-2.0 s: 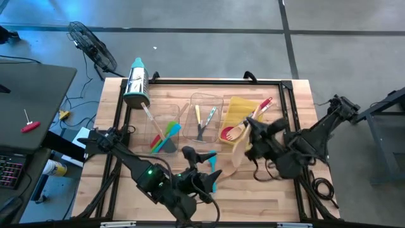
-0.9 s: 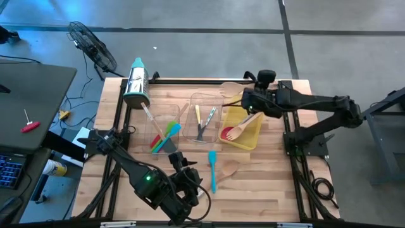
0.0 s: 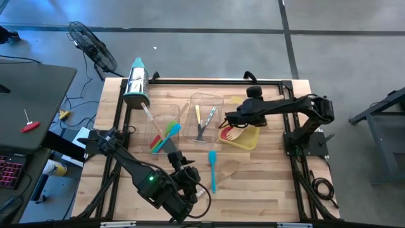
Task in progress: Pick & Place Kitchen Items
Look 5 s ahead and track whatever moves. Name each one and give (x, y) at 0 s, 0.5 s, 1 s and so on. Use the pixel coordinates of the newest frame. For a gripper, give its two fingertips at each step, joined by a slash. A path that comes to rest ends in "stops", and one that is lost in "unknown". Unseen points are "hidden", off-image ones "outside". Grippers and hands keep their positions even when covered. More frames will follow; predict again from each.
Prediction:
plain wooden spoon: (255, 104) (266, 111) (262, 121) (258, 125) stops
yellow plastic container: (240, 124) (240, 124) (240, 124) (240, 125) (242, 125) (244, 125) (246, 127) (248, 129) stops
robot's left gripper: (194, 162)/(199, 177) (193, 162)/(198, 176) (194, 160)/(199, 175) (194, 160)/(199, 175) (194, 160)/(199, 175) (194, 160)/(199, 175) (194, 160)/(199, 175) (194, 160)/(199, 175) (193, 160)/(199, 175) (192, 164)/(197, 179) (190, 175)/(193, 190)
robot's right gripper: (261, 100)/(260, 98) (271, 107)/(269, 105) (261, 109)/(259, 108) (250, 116)/(249, 114) (253, 117)/(251, 115) (252, 118)/(251, 117) (252, 121)/(249, 117) (253, 124)/(247, 119) (254, 130)/(248, 124) (243, 146)/(240, 139) (248, 202)/(243, 190)

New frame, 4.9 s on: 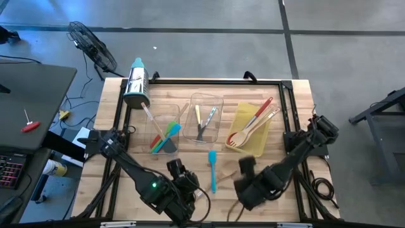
wooden spoon with white label: (216, 181) (216, 181) (216, 181) (216, 181) (216, 181) (216, 181) (216, 181) (216, 181) (212, 181) (207, 183) (206, 183)
robot's left gripper: (190, 171)/(195, 187) (188, 185)/(190, 200) (196, 191)/(198, 207) (196, 192)/(197, 208) (196, 192)/(197, 207) (198, 185)/(199, 200) (199, 183)/(200, 198) (199, 183)/(200, 198) (199, 183)/(200, 198) (193, 176)/(193, 189) (197, 174)/(198, 187)
robot's right gripper: (244, 183)/(241, 173) (232, 217)/(227, 205) (225, 217)/(222, 206) (215, 205)/(213, 196) (214, 197)/(213, 189) (216, 194)/(213, 186) (216, 188)/(213, 181) (215, 185)/(212, 178) (214, 182)/(213, 180) stops

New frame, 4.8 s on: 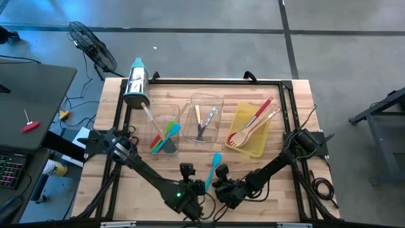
robot's left gripper: (195, 170)/(195, 182) (199, 182)/(202, 195) (204, 180)/(211, 190) (201, 179)/(209, 188) (201, 182)/(207, 188) (202, 180)/(204, 182) (203, 177)/(204, 180) (203, 178)/(204, 181) (203, 179)/(204, 182) (199, 181)/(200, 183) (200, 183)/(202, 185)
robot's right gripper: (215, 183)/(215, 183) (215, 185)/(215, 185) (218, 189)/(218, 189) (219, 191)/(219, 191) (220, 192)/(220, 192) (220, 192)/(220, 192) (220, 193)/(220, 193) (224, 184)/(224, 184) (225, 185)/(226, 180) (222, 183)/(223, 175) (221, 179)/(222, 173)

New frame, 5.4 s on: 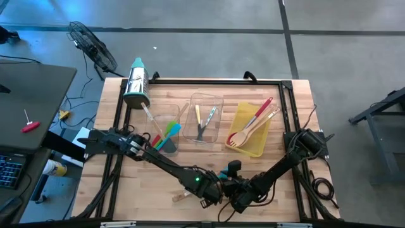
blue silicone spatula: (216, 179) (218, 181) (218, 181) (218, 181) (221, 179) (227, 171) (220, 159) (225, 158) (221, 160) stops
robot's left gripper: (201, 185)/(203, 188) (202, 189)/(204, 192) (204, 191)/(205, 194) (204, 191)/(205, 193) (202, 189)/(203, 192) (187, 179)/(188, 183) (182, 183)/(182, 187) (183, 165)/(183, 170) (188, 146)/(189, 153) (206, 145)/(210, 161) (219, 159)/(219, 176)
robot's right gripper: (221, 177)/(221, 171) (220, 175)/(220, 170) (220, 174)/(220, 172) (221, 175)/(220, 175) (224, 172)/(224, 171) (227, 165)/(227, 165) (222, 153)/(222, 153) (221, 151)/(221, 151) (218, 150)/(218, 150) (213, 151)/(213, 151) (213, 151)/(213, 151)

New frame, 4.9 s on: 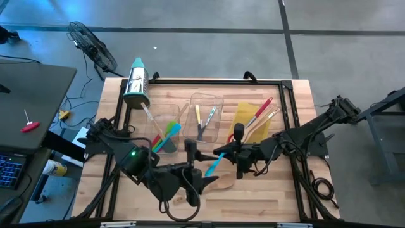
blue silicone spatula: (218, 160) (218, 160) (215, 156) (194, 145) (174, 134) (156, 121) (151, 119) (153, 124) (156, 128) (160, 132) (163, 137)
robot's left gripper: (219, 159)/(219, 176) (219, 162)/(219, 173) (219, 163)/(219, 165) (211, 149)/(211, 151) (189, 123)/(189, 124) (177, 113)/(178, 115) (152, 116)/(153, 117) (156, 118)/(157, 119) (158, 121)/(158, 122) (161, 126)/(162, 127) (162, 122)/(166, 128)
robot's right gripper: (213, 151)/(213, 151) (213, 151)/(213, 151) (213, 152)/(213, 150) (218, 135)/(222, 124) (220, 130)/(226, 116) (219, 133)/(223, 119) (219, 135)/(223, 122) (217, 131)/(221, 118) (215, 134)/(218, 122) stops

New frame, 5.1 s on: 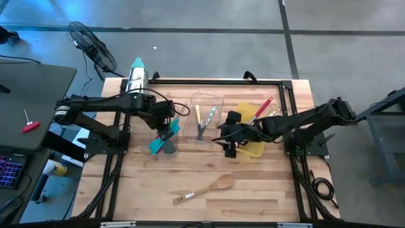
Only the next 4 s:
wooden spoon with white label: (207, 189) (207, 189) (207, 189) (207, 189) (207, 189) (207, 189) (204, 193) (200, 198) (197, 203)
robot's left gripper: (163, 125)/(167, 131) (172, 146)/(174, 152) (181, 176)/(183, 184) (185, 201)/(187, 209) (190, 206)/(191, 214) (191, 205)/(192, 213) (191, 205)/(192, 213) (175, 215)/(178, 222) (166, 207)/(170, 214)
robot's right gripper: (215, 141)/(217, 128) (225, 176)/(219, 163) (232, 192)/(226, 178) (227, 189)/(224, 175) (226, 182)/(226, 178) (227, 184)/(227, 184) (220, 193)/(220, 193) stops

